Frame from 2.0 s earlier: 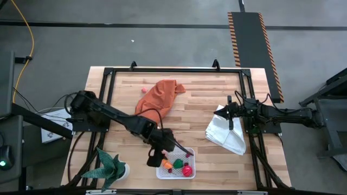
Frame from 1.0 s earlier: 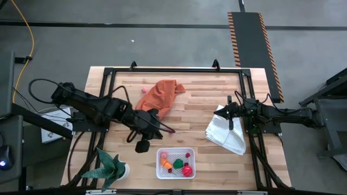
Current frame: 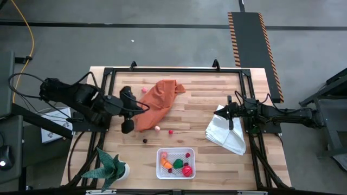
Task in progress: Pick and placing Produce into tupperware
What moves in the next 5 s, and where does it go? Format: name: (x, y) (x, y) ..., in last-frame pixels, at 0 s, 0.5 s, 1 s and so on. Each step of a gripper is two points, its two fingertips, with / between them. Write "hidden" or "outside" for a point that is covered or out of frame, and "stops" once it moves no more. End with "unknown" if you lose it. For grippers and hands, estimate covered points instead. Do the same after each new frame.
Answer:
robot's left gripper: (145, 110)/(145, 110) (138, 94)/(138, 94) (136, 80)/(136, 80) (139, 79)/(139, 79) (140, 83)/(140, 83) (138, 83)/(138, 84) (137, 86)/(140, 90) (138, 87)/(141, 91) (139, 84)/(143, 88) (139, 86)/(143, 89) (140, 88)/(144, 91)

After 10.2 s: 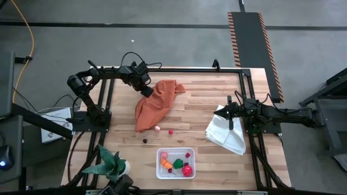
pink toy fruit: hidden hidden hidden hidden hidden hidden hidden (139, 75) (135, 72) (137, 78) (141, 91)
robot's left gripper: (143, 91)/(146, 93) (142, 91)/(145, 92) (141, 89)/(144, 91) (140, 87)/(143, 89) (139, 83)/(142, 85) (138, 80)/(141, 82) (138, 77)/(140, 79) (139, 75)/(140, 77) (136, 69)/(137, 73) (138, 76)/(138, 81) (144, 90)/(142, 95)

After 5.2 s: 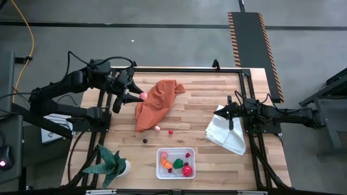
pink toy fruit: (143, 96) (150, 109) (155, 123) (159, 128) (164, 134) (165, 140) (165, 146) (166, 149) (167, 151) (168, 153) hidden
robot's left gripper: (145, 94)/(144, 99) (152, 108)/(150, 113) (156, 121)/(154, 127) (160, 126)/(158, 132) (164, 132)/(162, 137) (165, 138)/(164, 143) (166, 143)/(165, 148) (167, 145)/(165, 151) (168, 148)/(166, 153) (168, 150)/(166, 155) (168, 153)/(166, 158)

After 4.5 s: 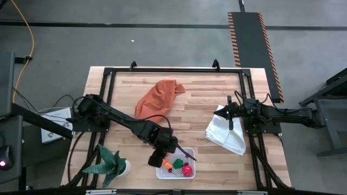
robot's left gripper: (168, 150)/(166, 155) (168, 153)/(166, 158) (169, 154)/(167, 159) (169, 155)/(167, 159) (170, 153)/(167, 161) (169, 156)/(166, 162) (174, 158)/(172, 163) (174, 152)/(173, 155) (171, 144)/(169, 147) (167, 130)/(166, 133) (165, 114)/(164, 118)

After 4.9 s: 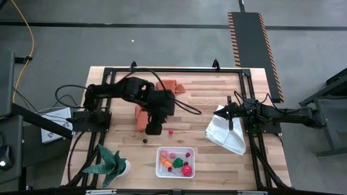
robot's left gripper: (166, 118)/(165, 122) (157, 106)/(157, 110) (149, 102)/(149, 106) (147, 105)/(147, 108) (147, 108)/(147, 111) (150, 114)/(150, 117) (150, 115)/(150, 118) (151, 114)/(150, 121) (153, 120)/(152, 126) (155, 123)/(153, 130) (156, 126)/(154, 134)

